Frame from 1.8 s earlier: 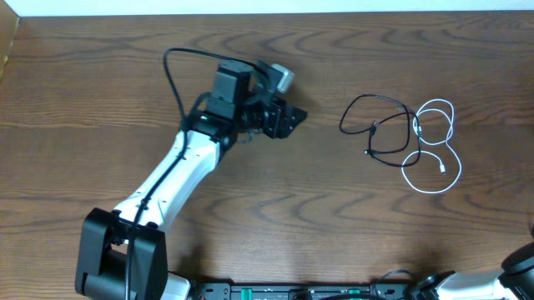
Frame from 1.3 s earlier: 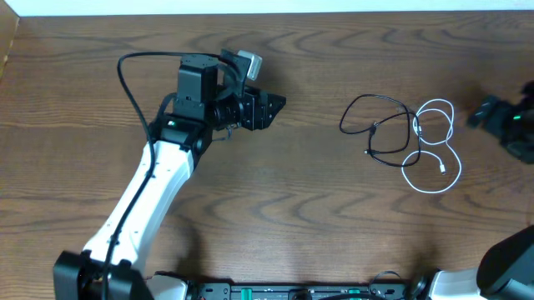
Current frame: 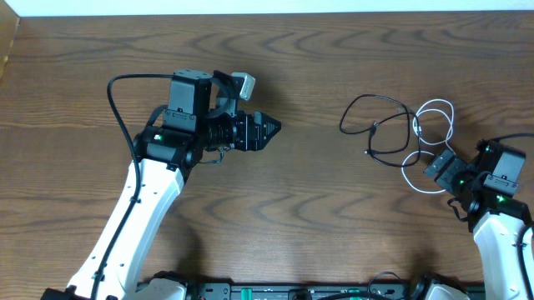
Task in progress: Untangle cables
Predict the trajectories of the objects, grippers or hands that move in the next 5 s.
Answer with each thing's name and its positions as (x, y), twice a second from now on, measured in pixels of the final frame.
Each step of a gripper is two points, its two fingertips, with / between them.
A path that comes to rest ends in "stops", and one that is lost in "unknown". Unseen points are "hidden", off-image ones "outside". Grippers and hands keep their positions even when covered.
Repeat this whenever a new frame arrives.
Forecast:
black cable: (383, 130) (383, 130) (383, 130) (383, 130) (383, 129) (384, 128) (389, 139) (391, 150) (390, 153) (383, 151) (355, 141)
white cable: (433, 146) (433, 146) (433, 146) (425, 138) (409, 132) (406, 126) (423, 122) (431, 125) (431, 130) (437, 139) (457, 161)
robot's left gripper: (258, 121)/(280, 126) (258, 121)/(280, 126) (258, 120)/(280, 126) (255, 120)/(286, 128) (279, 125)/(304, 138) (319, 137)/(339, 155) (344, 141)/(360, 164) (365, 155)/(376, 185) (377, 161)/(384, 191) (373, 170)/(374, 173) (308, 123)/(310, 125)
robot's right gripper: (434, 159)/(468, 183) (434, 145)/(471, 162) (445, 161)/(462, 170) (429, 147)/(429, 147) (420, 120)/(420, 120) (426, 109)/(426, 109) (463, 99)/(463, 99) (472, 100)/(472, 100) (471, 105)/(471, 105) (475, 116)/(475, 116) (519, 135)/(519, 135)

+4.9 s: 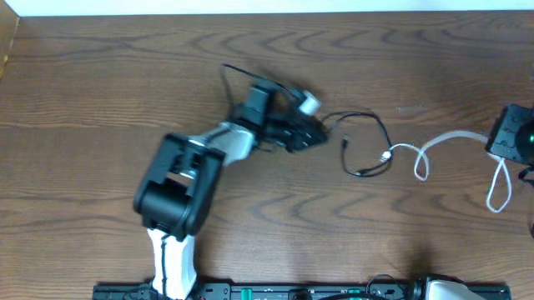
black cable: (357, 142) (348, 139) (348, 139) (348, 139) (342, 137) (324, 133) (273, 122) stops
white cable: (457, 163) (456, 152) (466, 162) (463, 161) (458, 156) (448, 151) (437, 147) (477, 151) (467, 156) (420, 146) (389, 152)
robot's left gripper: (324, 135)/(325, 137) (270, 101)/(272, 103) (286, 112)/(288, 115) (331, 136)/(341, 148) (332, 133)/(336, 138) (285, 122)/(287, 123) (232, 97)/(236, 97) (232, 107)/(236, 107) (238, 107)/(242, 108) (257, 112)/(261, 113) (258, 112)/(262, 113)
robot's right gripper: (511, 132)/(511, 132) outside outside outside outside (532, 131)/(532, 131) outside outside (468, 108)/(468, 108) (442, 109)/(442, 109) (381, 107)/(381, 107)

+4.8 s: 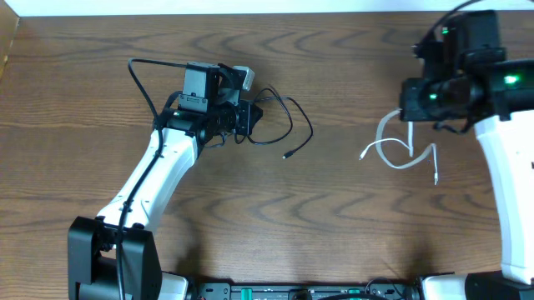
white cable: (399, 145) (375, 163) (377, 165) (378, 166) (378, 166) (380, 168) (383, 169) stops
robot's left gripper: (258, 112)/(262, 113) (258, 112)/(262, 113) (258, 112)/(262, 113) (258, 116)/(262, 117) (257, 116)/(262, 117) (257, 119)/(261, 121) (257, 120)/(261, 121) stops
robot's right gripper: (401, 104)/(401, 104) (361, 121)/(380, 117) (373, 117)/(402, 118) (366, 118)/(396, 121) (381, 129)/(413, 132) (371, 155)/(400, 156) (385, 154)/(413, 157) (403, 161)/(434, 167) (400, 159)/(431, 167) (396, 158)/(427, 167) (395, 163)/(424, 171)

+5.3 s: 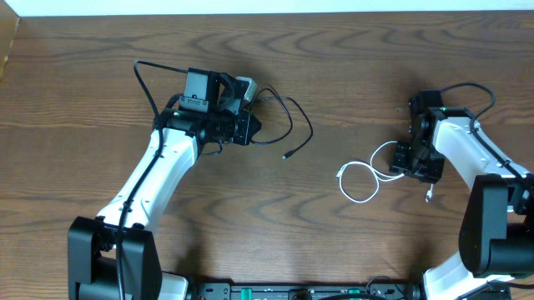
white cable: (385, 169) (374, 173) (372, 165) (375, 150) (378, 135) (381, 139) (384, 148) (384, 151) (385, 154) stops
robot's right gripper: (397, 173)/(418, 179) (389, 180)/(389, 180) (394, 148)/(394, 148) (398, 147)/(398, 147) (409, 94)/(409, 94) (412, 100)/(412, 100) (417, 129)/(417, 129) (403, 126)/(427, 130) (390, 126)/(413, 130) (388, 129)/(408, 134) (398, 134)/(398, 134)

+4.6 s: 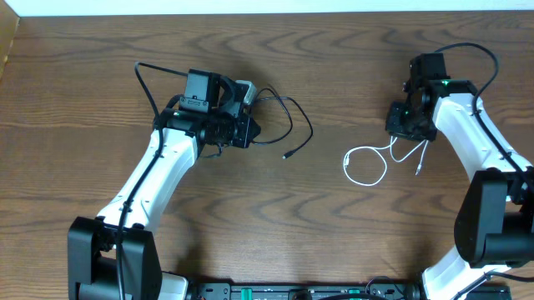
white cable: (385, 154) (385, 155) (386, 155) (391, 150) (404, 122) (408, 103) (432, 74) (481, 69) (531, 107) hidden hidden
robot's left gripper: (255, 129)/(260, 130) (255, 132)/(259, 133) (255, 132)/(259, 133) (255, 132)/(259, 133) (255, 132)/(259, 133) (255, 131)/(259, 132) (267, 125)/(271, 126) (298, 134)/(302, 136) (313, 136)/(317, 139) stops
robot's right gripper: (394, 131)/(402, 133) (398, 134)/(398, 134) (399, 133)/(399, 133) (410, 125)/(410, 125) (426, 84)/(426, 84) (434, 72)/(434, 72) (457, 23)/(457, 23) outside outside outside outside

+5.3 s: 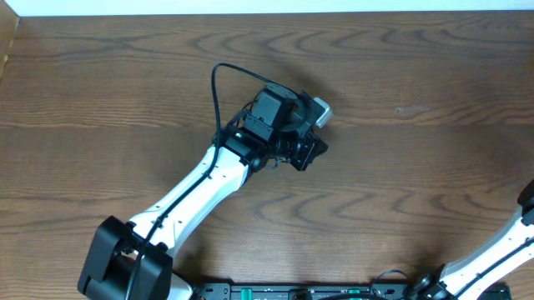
black cable: (271, 121) (271, 121) (271, 121) (271, 121) (271, 121) (271, 121) (277, 118) (324, 97) (410, 77) (455, 78) (476, 58)
robot's left gripper: (324, 145)/(328, 148) (322, 144)/(326, 147) (246, 101)/(251, 102) (188, 108)/(193, 106) (175, 115)/(179, 113) (166, 120)/(170, 118) (173, 117)/(179, 115) (175, 122)/(181, 120) (199, 119)/(205, 117) (248, 128)/(256, 130) (278, 131)/(286, 135)
robot's right gripper: outside (491, 50)/(517, 65) (388, 74)/(420, 82) (295, 76)/(328, 74) (244, 103)/(282, 100) (225, 131)/(262, 130) (254, 131)/(254, 131) (323, 81)/(323, 81) (447, 63)/(447, 63) (492, 56)/(492, 56) outside

